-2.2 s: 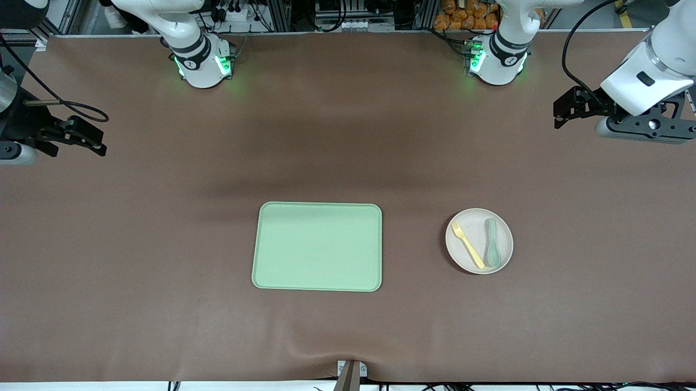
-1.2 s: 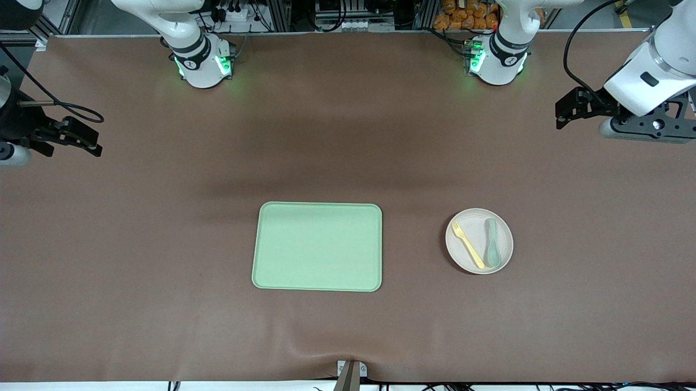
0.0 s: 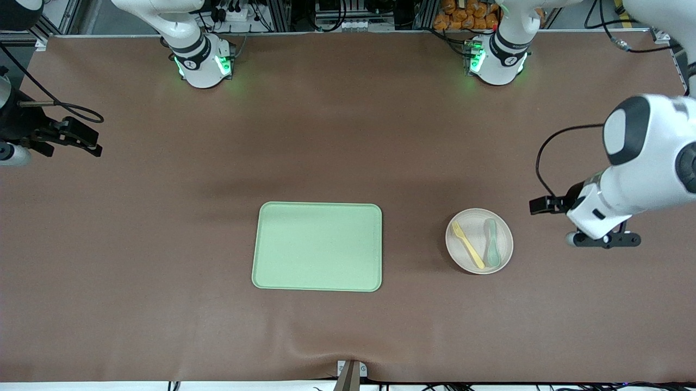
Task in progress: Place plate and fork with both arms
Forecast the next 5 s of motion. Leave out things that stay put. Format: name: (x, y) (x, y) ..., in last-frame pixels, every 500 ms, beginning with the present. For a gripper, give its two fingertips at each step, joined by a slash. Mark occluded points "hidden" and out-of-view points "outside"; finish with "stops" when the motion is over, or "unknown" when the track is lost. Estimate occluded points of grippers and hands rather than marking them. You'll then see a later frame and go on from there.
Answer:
round beige plate: (480, 241) (480, 241) (480, 241) (480, 241) (480, 241) (481, 241) (484, 240) (484, 242) (478, 245) (468, 247) (439, 244)
yellow fork: (468, 244) (468, 244) (468, 244) (468, 244) (468, 244) (470, 244) (475, 244) (475, 245) (468, 248) (458, 250) (429, 246)
pale green spoon: (493, 243) (493, 243) (493, 243) (493, 243) (493, 243) (495, 243) (498, 244) (498, 246) (492, 248) (483, 249) (454, 247)
robot's left gripper: (533, 211)/(570, 211) (518, 231)/(550, 230) (507, 236)/(537, 235) (502, 238)/(531, 238) (501, 239)/(529, 239) (506, 239)/(519, 240) (512, 241)/(515, 241) (514, 243)/(517, 243) (510, 244)/(512, 244) (500, 244)/(501, 244) (474, 245)/(475, 245)

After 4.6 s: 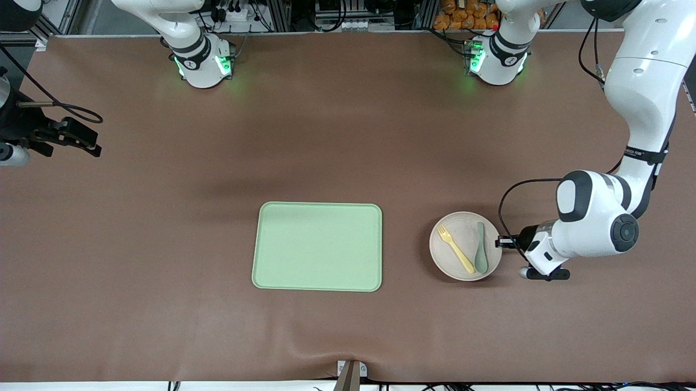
round beige plate: (465, 247) (433, 243) (349, 226) (335, 233) (331, 236) stops
yellow fork: (456, 250) (423, 245) (340, 228) (328, 236) (323, 239) stops
pale green spoon: (481, 249) (448, 247) (365, 230) (351, 237) (346, 240) (343, 238) stops
robot's left gripper: (497, 244)/(498, 244) (464, 244)/(465, 244) (381, 227)/(383, 227) (364, 234)/(366, 234) (361, 235)/(362, 235) (357, 233)/(359, 233) (357, 235)/(358, 235) (351, 235)/(359, 235) (349, 242)/(378, 243) (422, 249)/(456, 246) (524, 231)/(561, 228)
robot's right gripper: (53, 152)/(98, 153) (53, 152)/(98, 153) (53, 152)/(98, 153) (54, 153)/(98, 153) (54, 153)/(98, 153) (54, 153)/(98, 153) (54, 153)/(99, 153) (54, 153)/(99, 153) (54, 154)/(98, 154) (65, 167)/(107, 167) (97, 204)/(137, 200)

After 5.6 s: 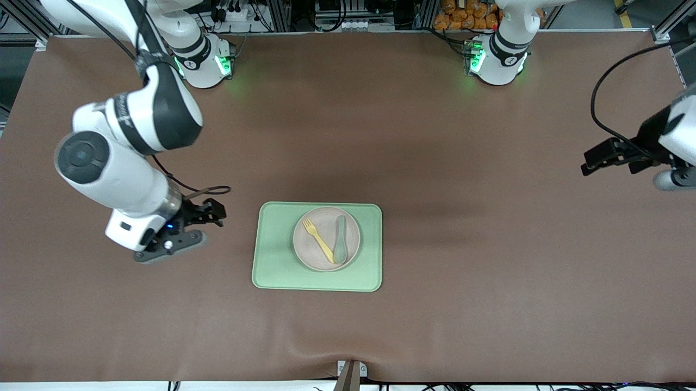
yellow fork: (319, 241) (319, 241) (319, 241) (319, 241) (319, 241) (319, 241) (319, 241) (319, 242) (317, 244) (301, 250) (269, 260)
robot's left gripper: (584, 171)/(628, 169) (586, 145)/(633, 149) (584, 138)/(632, 144) (586, 133)/(633, 140) (585, 133)/(632, 138) (589, 134)/(637, 139) (594, 135)/(642, 140) (609, 137)/(657, 139) stops
robot's right gripper: (182, 236)/(219, 224) (236, 254)/(268, 239) (272, 264)/(298, 249) (296, 257)/(315, 246) (303, 253)/(318, 244) (304, 251)/(319, 243) (308, 250)/(323, 241) (315, 247)/(319, 245) (316, 249)/(319, 248) (309, 254)/(311, 253) (267, 264)/(270, 263)

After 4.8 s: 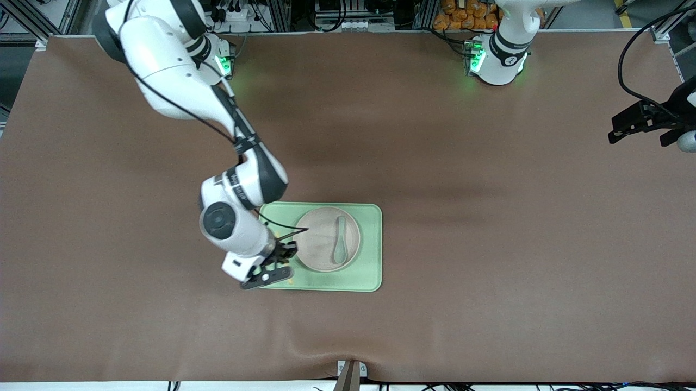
robot's right gripper: (281, 261)/(284, 260) (270, 260)/(273, 259) (277, 253)/(279, 252) (276, 249)/(281, 248) (251, 256)/(275, 252) (190, 260)/(218, 253) (114, 216)/(147, 215) (35, 140)/(79, 143) (15, 124)/(61, 129) (26, 149)/(73, 153) (18, 148)/(66, 150)

